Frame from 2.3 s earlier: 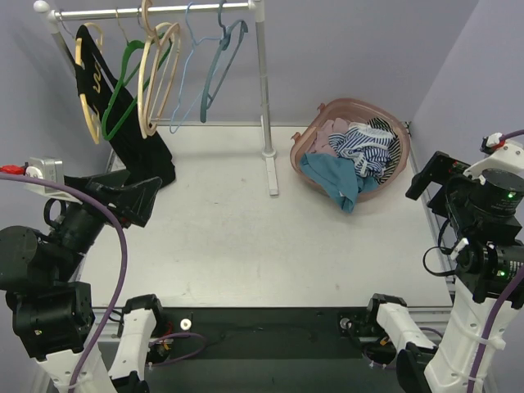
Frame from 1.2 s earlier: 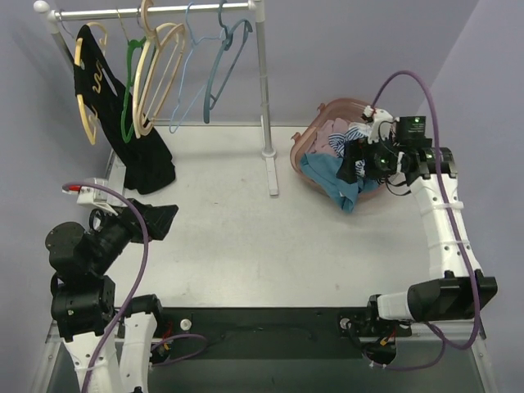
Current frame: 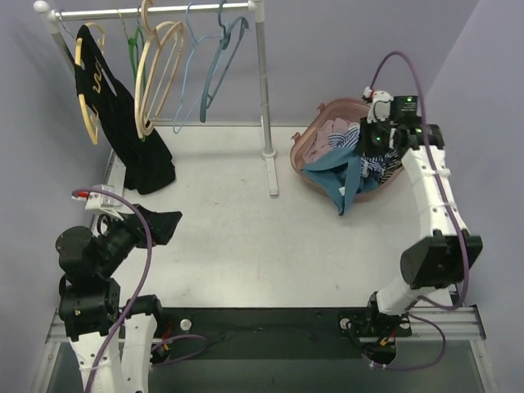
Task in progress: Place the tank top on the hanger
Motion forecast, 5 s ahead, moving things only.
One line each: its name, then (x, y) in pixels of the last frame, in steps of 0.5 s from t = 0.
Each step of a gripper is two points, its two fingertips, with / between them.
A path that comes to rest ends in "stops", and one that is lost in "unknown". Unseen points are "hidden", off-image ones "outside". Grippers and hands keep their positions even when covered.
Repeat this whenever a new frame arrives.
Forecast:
teal tank top: (338, 172) (362, 159) (358, 148) (317, 183) (279, 235) (273, 237) (273, 237) (272, 237) (271, 236) (270, 237) (264, 239)
robot's left gripper: (157, 213)/(181, 212) (167, 214)/(187, 213) (172, 212)/(190, 213) (174, 212)/(190, 213) (180, 221)/(194, 218) (183, 229)/(199, 226) (262, 255)/(281, 272) (290, 269)/(303, 285) (299, 275)/(299, 275) (255, 241)/(255, 241) (243, 249)/(243, 249)
robot's right gripper: (356, 150)/(356, 150) (398, 76)/(398, 76) (387, 54)/(387, 54) (334, 94)/(334, 94) (260, 173)/(261, 173) (256, 167)/(273, 159) (324, 211)/(345, 204) (349, 236)/(371, 230) (347, 239)/(367, 231) (323, 270)/(330, 250) (305, 275)/(308, 254)

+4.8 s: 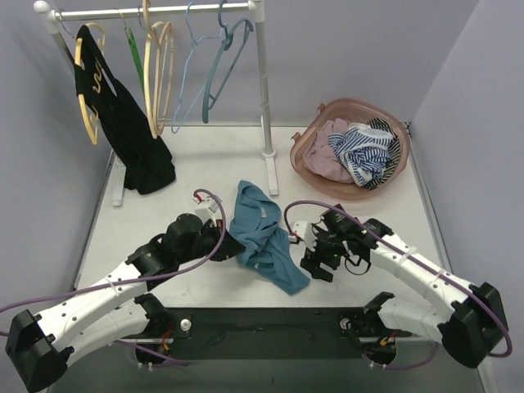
teal tank top: (264, 239) (263, 239) (263, 239) (263, 237) (265, 228) (271, 204) (286, 244) (289, 257) stops
robot's left gripper: (244, 247)/(244, 247) (243, 249)/(243, 249) (239, 246)/(239, 246) (237, 244)/(237, 244) (234, 223)/(234, 223) (232, 155)/(232, 155) (244, 228)/(244, 228) (231, 252)/(244, 249) (191, 163)/(215, 166) (191, 76)/(216, 71) (193, 79)/(216, 76)
robot's right gripper: (313, 276)/(317, 255) (282, 269)/(289, 251) (275, 266)/(285, 255) (283, 258)/(284, 258) (294, 223)/(295, 223) (335, 158)/(335, 157) (318, 236)/(318, 234) (321, 250)/(332, 230) (332, 209)/(351, 208) (333, 217)/(348, 219) (332, 217)/(344, 221)

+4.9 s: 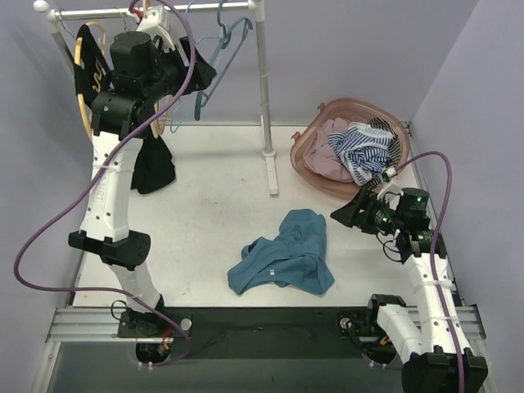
teal plastic hanger: (221, 61) (224, 61) (223, 57) (222, 74) (222, 94) (222, 115) (254, 197) (297, 247) (300, 254) (304, 262) (310, 268)
robot's left gripper: (191, 77)/(215, 73) (203, 91)/(223, 91) (214, 91)/(219, 91) (209, 78)/(214, 79) (203, 100)/(208, 101) (196, 155)/(201, 156) (222, 227)/(224, 230) (260, 270)/(262, 274) (266, 269)/(267, 273) (265, 273)/(266, 278) (265, 277)/(265, 282)
robot's right gripper: (332, 215)/(345, 219) (331, 217)/(343, 221) (335, 208)/(347, 208) (335, 214)/(348, 208) (336, 229)/(349, 218) (337, 241)/(352, 225) (337, 246)/(354, 223) (328, 265)/(336, 239) (328, 274)/(333, 249) (330, 275)/(334, 245) (327, 284)/(327, 258)

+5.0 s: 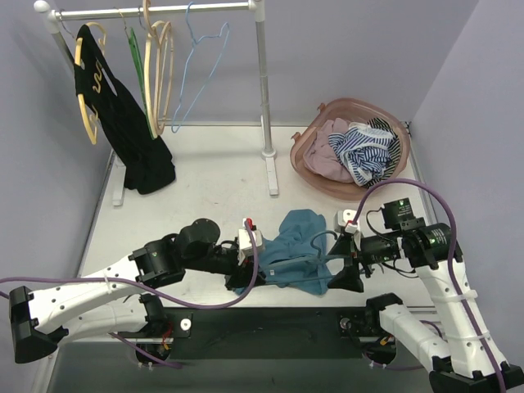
teal plastic hanger: (310, 268) (316, 272) (334, 260) (345, 253) (337, 257) (329, 262) (321, 261) (310, 250) (287, 238) (288, 244) (291, 248)
robot's left gripper: (265, 277)/(266, 282) (264, 262)/(268, 275) (240, 255)/(252, 269) (242, 270)/(252, 281) (245, 278)/(247, 280) (247, 268)/(247, 268) (244, 256)/(244, 256) (254, 242)/(254, 242) (257, 223)/(261, 224) (232, 205)/(241, 230) (278, 247)/(273, 272)
robot's right gripper: (327, 284)/(327, 260) (329, 272)/(329, 270) (349, 254)/(350, 252) (351, 251)/(352, 250) (351, 252)/(352, 250) (344, 260)/(344, 258) (337, 267)/(337, 265) (320, 252)/(320, 250) (297, 238)/(297, 236) (299, 241)/(299, 240) (303, 249)/(303, 247)

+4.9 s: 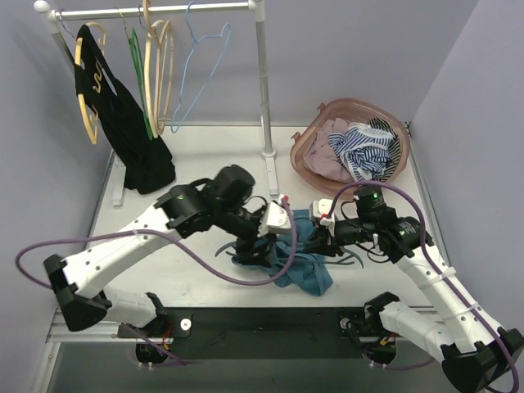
teal tank top: (291, 256) (291, 256) (291, 256) (291, 256) (284, 254) (282, 254) (280, 254) (276, 254) (279, 249) (279, 246) (277, 244)
teal plastic hanger: (290, 248) (297, 249) (297, 252) (297, 256) (260, 239) (252, 228) (248, 226) (243, 223) (251, 226) (256, 226) (251, 225)
robot's left gripper: (275, 241)/(271, 267) (273, 244)/(271, 271) (274, 227)/(275, 253) (276, 251)/(276, 253) (239, 238)/(241, 240) (236, 238)/(239, 238) (231, 237)/(234, 237) (225, 235)/(228, 235) (229, 236)/(232, 238) (231, 227)/(233, 231) (221, 221)/(223, 225)
robot's right gripper: (303, 249)/(303, 247) (307, 249)/(307, 247) (309, 256)/(309, 254) (308, 256)/(308, 254) (314, 235)/(322, 221) (305, 272)/(307, 258) (294, 276)/(298, 263) (301, 256)/(302, 254) (322, 236)/(323, 236) (334, 219)/(334, 219) (334, 213)/(334, 213)

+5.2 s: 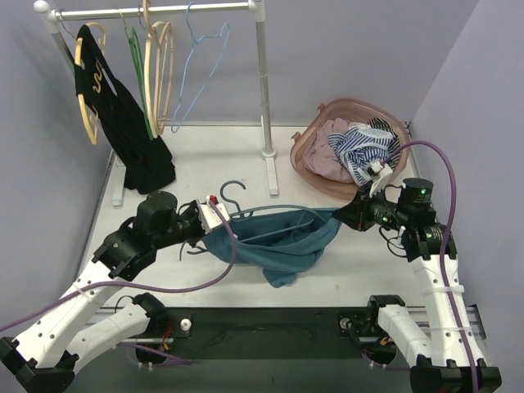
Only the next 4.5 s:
teal tank top: (277, 243) (278, 243) (293, 246) (296, 247) (295, 248) (292, 245) (295, 242) (292, 243) (296, 248) (308, 250)
teal plastic hanger: (249, 225) (250, 229) (277, 246) (286, 245) (289, 241) (286, 224) (290, 212) (293, 212) (297, 225) (304, 229)
robot's left gripper: (218, 219)/(220, 223) (219, 218)/(220, 222) (248, 236)/(248, 240) (262, 239)/(263, 243) (263, 234)/(264, 238) (260, 211)/(261, 215) (263, 201)/(264, 206) (269, 195)/(270, 200) (273, 209)/(274, 214) (278, 213)/(279, 218)
robot's right gripper: (334, 213)/(334, 213) (333, 214)/(333, 214) (330, 212)/(330, 212) (326, 216)/(326, 216) (322, 228)/(333, 217) (323, 252)/(328, 231) (333, 234)/(335, 206) (324, 224)/(327, 201) (326, 232)/(329, 209) (320, 232)/(320, 230)

